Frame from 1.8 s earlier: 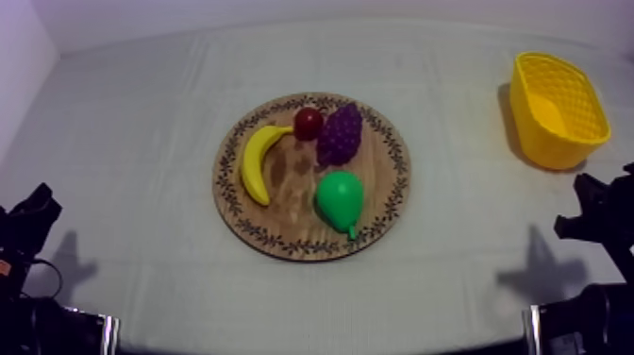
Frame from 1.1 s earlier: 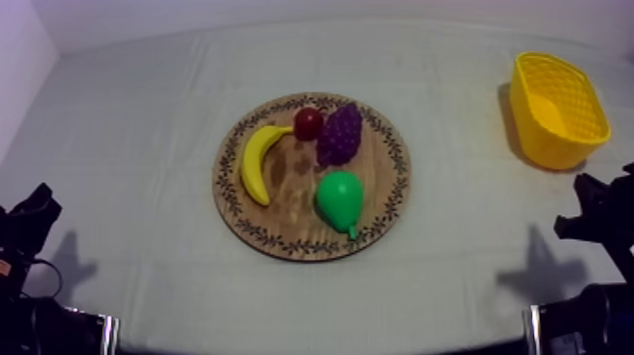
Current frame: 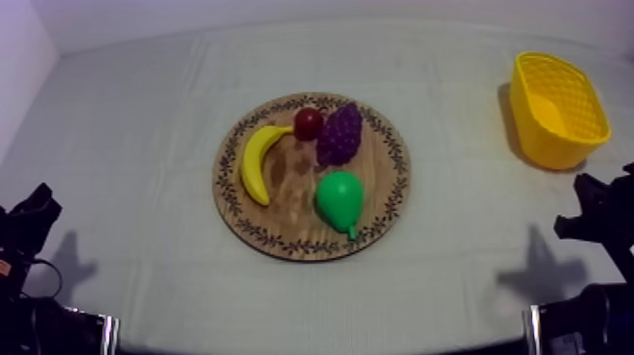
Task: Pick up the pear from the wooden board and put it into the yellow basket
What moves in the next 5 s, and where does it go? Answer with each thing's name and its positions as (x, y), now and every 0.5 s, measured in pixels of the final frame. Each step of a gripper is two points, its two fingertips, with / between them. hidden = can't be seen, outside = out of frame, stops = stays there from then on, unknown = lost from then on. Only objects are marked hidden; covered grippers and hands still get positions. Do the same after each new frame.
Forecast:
robot's right gripper: (579, 177)/(580, 177) (579, 177)/(580, 177) (582, 161)/(583, 161) (571, 68)/(572, 68) (458, 87)/(459, 87) (405, 154)/(414, 146) (392, 184)/(440, 148) (390, 188)/(440, 149) (355, 201)/(405, 160) (322, 202)/(372, 164) (308, 206)/(357, 169)

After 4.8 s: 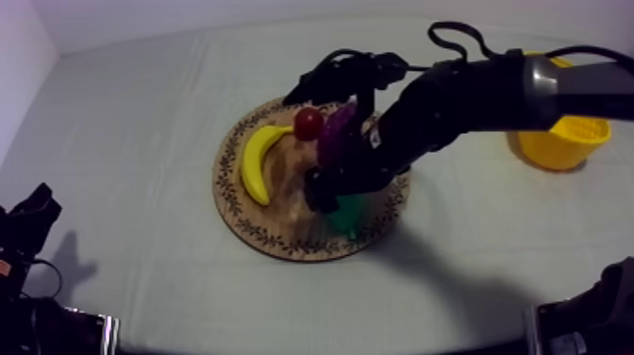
green toy pear: (340, 201) (340, 202) (340, 203) (361, 179) (415, 119) (469, 59) (502, 50) (521, 76) (540, 104) (555, 134) (549, 128)
robot's right gripper: (312, 203)/(362, 166) (308, 211)/(356, 174) (313, 215)/(357, 179) (318, 209)/(349, 183) (337, 172)/(369, 149) (411, 72)/(449, 63) (532, 29)/(568, 38) (550, 65)/(586, 76) (527, 68)/(577, 80) (539, 64)/(565, 71) (551, 72)/(554, 72)

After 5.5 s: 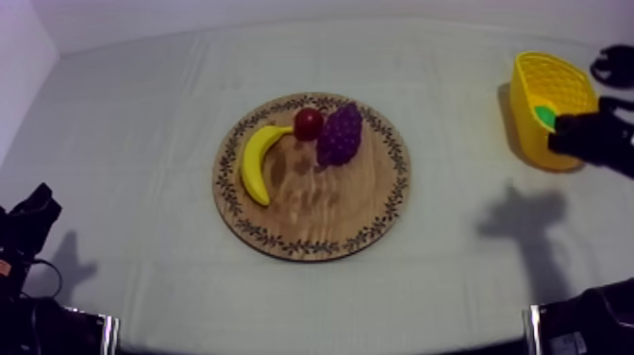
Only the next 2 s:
robot's right gripper: (554, 121)/(555, 121) (585, 148)/(585, 147) (588, 159)/(588, 159) (581, 173)/(582, 173) (576, 181)/(579, 180)

